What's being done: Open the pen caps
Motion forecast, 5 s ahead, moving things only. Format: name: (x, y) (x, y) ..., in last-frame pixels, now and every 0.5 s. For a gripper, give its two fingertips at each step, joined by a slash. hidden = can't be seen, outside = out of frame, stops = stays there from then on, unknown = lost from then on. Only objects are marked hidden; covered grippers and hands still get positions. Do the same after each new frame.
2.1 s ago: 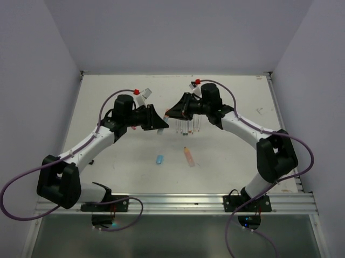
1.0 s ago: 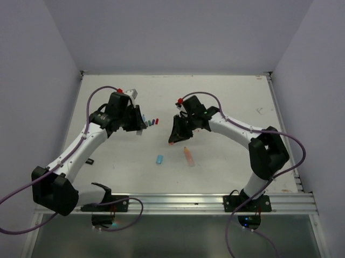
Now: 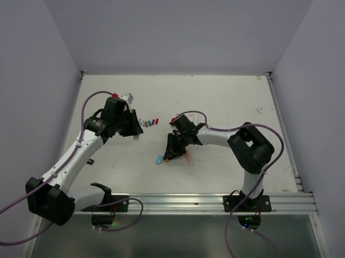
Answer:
light blue highlighter body: (137, 130) (138, 130) (143, 132) (156, 138) (172, 146) (181, 154) (183, 158) stops
robot's left gripper: (138, 132)/(142, 131) (138, 132)/(142, 132) (144, 136)/(148, 135) (161, 142)/(164, 141) (178, 151)/(181, 150) (184, 158)/(187, 157) (182, 160)/(192, 154) (171, 149)/(187, 143) (108, 147)/(121, 133) (84, 168)/(92, 151) (83, 168)/(91, 153)
robot's right gripper: (165, 159)/(167, 159) (159, 159)/(163, 159) (158, 157)/(167, 157) (190, 117)/(198, 120) (200, 126)/(209, 130) (198, 128)/(206, 131) (196, 129)/(205, 132) (193, 132)/(201, 134) (188, 137)/(196, 139) (185, 141)/(194, 143) (184, 141)/(193, 143)

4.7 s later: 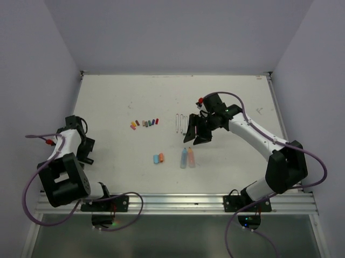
black highlighter body with blue tip: (85, 160) (85, 160) (85, 157) (98, 140) (134, 127) (159, 134) (165, 136) (165, 139) (166, 140) (164, 136) (164, 131)
bright blue cap: hidden hidden hidden hidden hidden (161, 125) (167, 128) (167, 130) (167, 132) (165, 126) (165, 120)
robot's left gripper: (82, 168)/(89, 152) (83, 165)/(90, 150) (86, 162)/(89, 154) (92, 146)/(93, 144) (140, 128)/(142, 127) (160, 138)/(162, 138) (164, 137)/(166, 137) (162, 139)/(168, 140) (167, 144)/(170, 144) (171, 139)/(173, 138) (169, 136)/(170, 136)
robot's right gripper: (184, 141)/(193, 143) (184, 141)/(193, 143) (184, 141)/(192, 143) (182, 136)/(191, 138) (173, 124)/(180, 126) (164, 123)/(171, 126) (165, 125)/(167, 126) (165, 128)/(166, 129) (164, 130)/(165, 131) (161, 122)/(161, 123) (163, 117)/(163, 118)

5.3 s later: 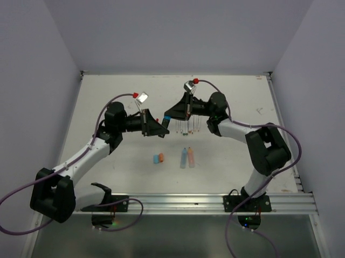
black highlighter body with blue tip: (164, 127) (164, 129) (161, 137) (145, 125) (141, 126) (141, 129) (147, 133) (160, 139) (176, 143) (191, 147) (194, 150)
bright blue cap: (167, 117) (170, 108) (182, 89) (167, 130) (170, 149) (169, 156) stops
robot's left gripper: (168, 132)/(169, 132) (167, 132)/(168, 132) (164, 147)/(165, 148) (144, 130)/(146, 130) (142, 132)/(144, 132) (141, 135)/(143, 135) (147, 138)/(149, 138) (165, 149)/(166, 149) (178, 154)/(180, 154) (192, 153)/(194, 153) (196, 155)/(198, 154)
robot's right gripper: (165, 113)/(165, 114) (165, 111)/(165, 112) (181, 79)/(181, 80) (164, 136)/(165, 136) (169, 153)/(171, 153) (165, 156)/(169, 156) (162, 153)/(167, 154) (188, 124)/(195, 127) (198, 128)/(205, 131) (205, 129)/(212, 132) (205, 132)/(212, 135)

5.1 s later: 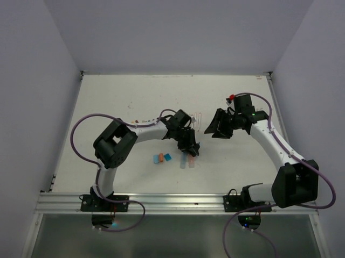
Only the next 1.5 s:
black highlighter body with blue tip: (195, 150) (198, 153) (199, 155) (200, 157)
robot's left gripper: (197, 155)/(198, 154) (198, 160)/(202, 159) (197, 160)/(205, 158) (193, 148)/(205, 147)
robot's right gripper: (205, 132)/(212, 136) (204, 132)/(211, 136) (204, 133)/(211, 137) (205, 136)/(217, 141)

